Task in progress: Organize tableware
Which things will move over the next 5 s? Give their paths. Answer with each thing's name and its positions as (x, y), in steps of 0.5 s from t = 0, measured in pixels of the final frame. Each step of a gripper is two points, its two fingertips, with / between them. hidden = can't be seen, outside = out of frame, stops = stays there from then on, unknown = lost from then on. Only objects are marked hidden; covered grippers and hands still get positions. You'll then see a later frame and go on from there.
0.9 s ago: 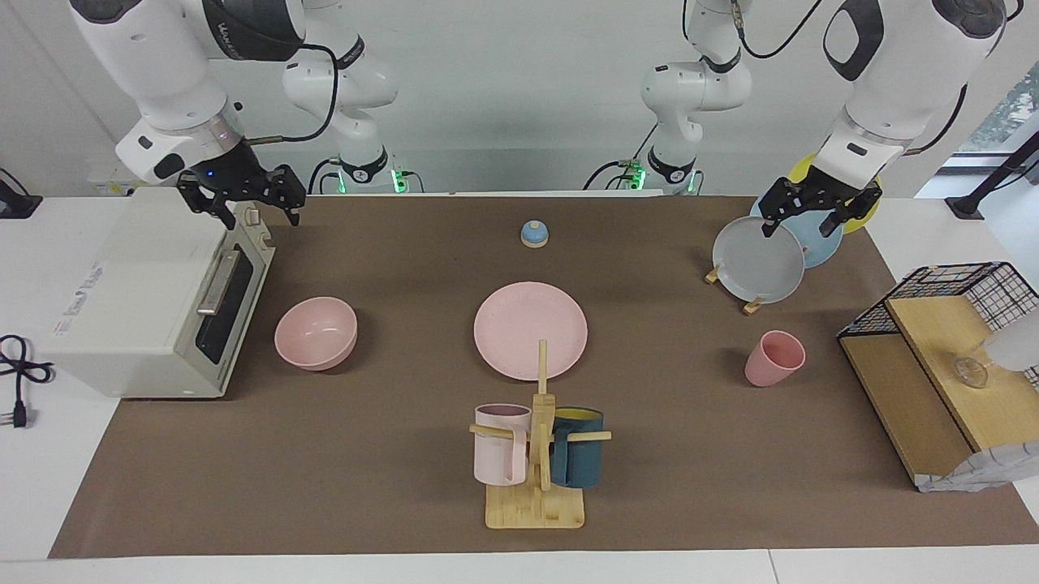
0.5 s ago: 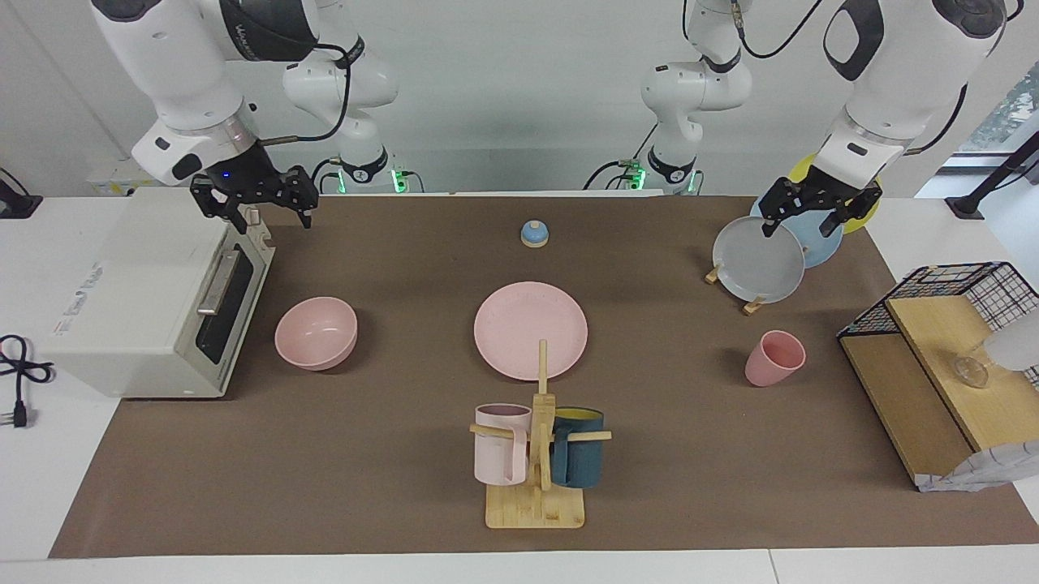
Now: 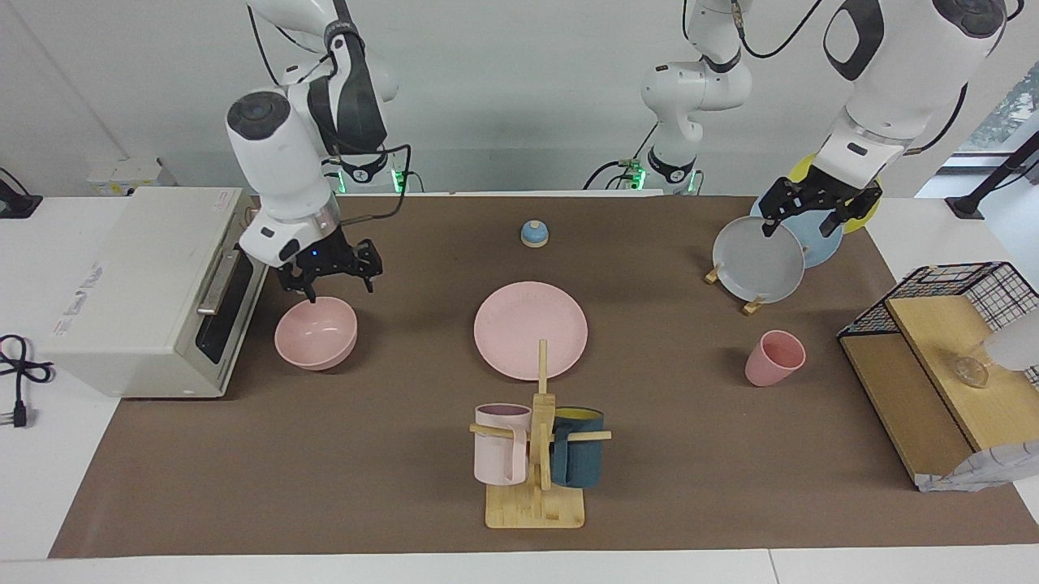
pink bowl: (315, 333) (315, 333) (324, 335) (379, 318) (480, 302) (528, 315) stops
robot's left gripper: (771, 233)/(824, 232) (771, 233)/(824, 232) (771, 233)/(824, 232) (771, 233)/(824, 232) (771, 233)/(824, 232) (770, 232)/(824, 232) (777, 232)/(830, 230) (765, 308)/(815, 306) (755, 356)/(800, 350) (744, 361)/(786, 353) (750, 363)/(762, 362)
robot's right gripper: (316, 300)/(368, 290) (338, 330)/(384, 321) (361, 335)/(371, 333) (396, 312)/(399, 311) (542, 292)/(545, 292) (563, 319)/(565, 319) (559, 318)/(577, 317) (403, 302)/(456, 304) (286, 221)/(343, 221) (253, 233)/(311, 233) (229, 236)/(288, 235)

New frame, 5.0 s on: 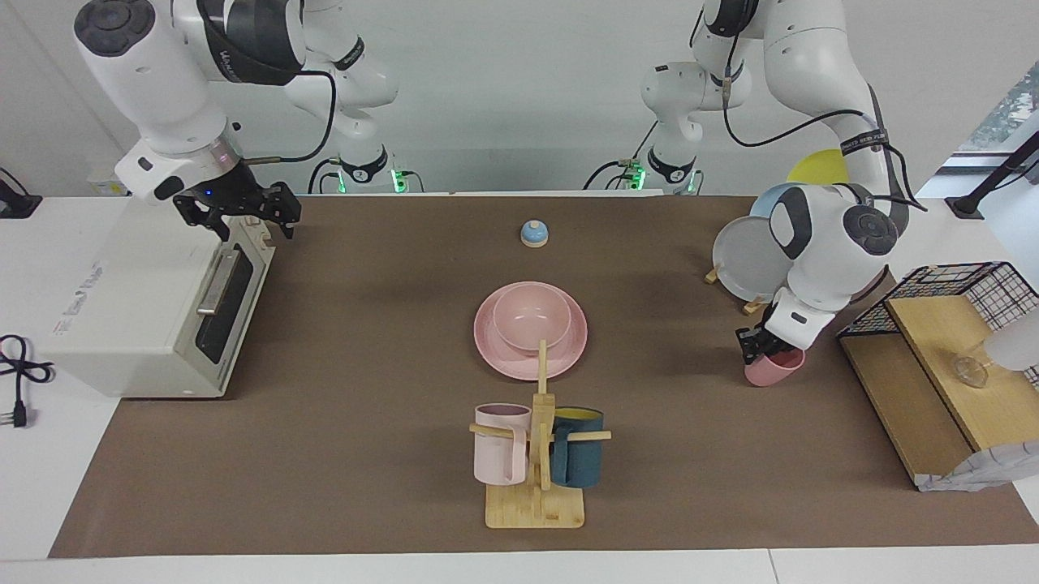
pink cup: (774, 359) (777, 354) (686, 301) (567, 287) (542, 302) (533, 303) stops
robot's left gripper: (749, 363)/(762, 361) (766, 353)/(769, 352) (663, 295)/(666, 295) (542, 291)/(544, 291) (520, 304)/(522, 304) (510, 306)/(512, 306) (505, 310)/(522, 306) (571, 287)/(617, 272) (732, 255)/(784, 245) (761, 243)/(812, 236) (751, 230)/(801, 225)

